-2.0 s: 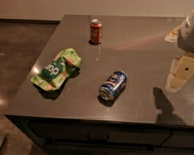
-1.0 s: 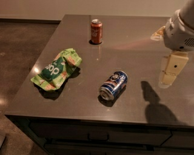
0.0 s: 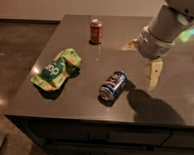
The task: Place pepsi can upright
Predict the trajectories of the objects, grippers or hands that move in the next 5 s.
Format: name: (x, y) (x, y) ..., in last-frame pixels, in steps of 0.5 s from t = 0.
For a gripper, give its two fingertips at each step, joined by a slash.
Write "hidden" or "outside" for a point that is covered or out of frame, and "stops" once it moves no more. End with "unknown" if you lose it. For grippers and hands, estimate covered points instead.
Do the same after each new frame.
blue Pepsi can: (113, 86) (113, 86) (113, 86) (113, 86) (113, 86) (113, 85) (113, 84) (118, 72) (123, 60) (127, 55) (129, 53)
robot gripper: (122, 49)/(149, 90) (109, 56)/(144, 92) (103, 61)/(142, 94) (100, 66)/(141, 96) (100, 69)/(137, 96) (103, 71)/(131, 94) (109, 75)/(124, 89) (115, 63)/(129, 78) (119, 52)/(134, 66) (122, 46)/(138, 59) (122, 43)/(139, 54)

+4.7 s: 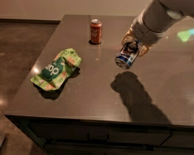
blue Pepsi can: (129, 54) (129, 52) (129, 51) (128, 49) (125, 51) (122, 51) (120, 46) (119, 42) (120, 42) (120, 41) (117, 42)
robot gripper: (122, 44)/(140, 56) (122, 43)/(139, 54) (121, 43)/(139, 51) (119, 42)/(137, 49) (116, 44)/(133, 48) (114, 45)/(129, 46) (112, 40)/(127, 41) (111, 37)/(126, 37) (112, 37)/(127, 37) (111, 38)/(127, 36) (109, 39)/(125, 36)

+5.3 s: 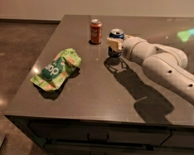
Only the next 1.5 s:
blue Pepsi can: (116, 43) (118, 45) (120, 48) (121, 49)
robot gripper: (107, 41)/(124, 37) (109, 43)/(126, 38) (111, 45)/(128, 40) (112, 47)/(129, 41)

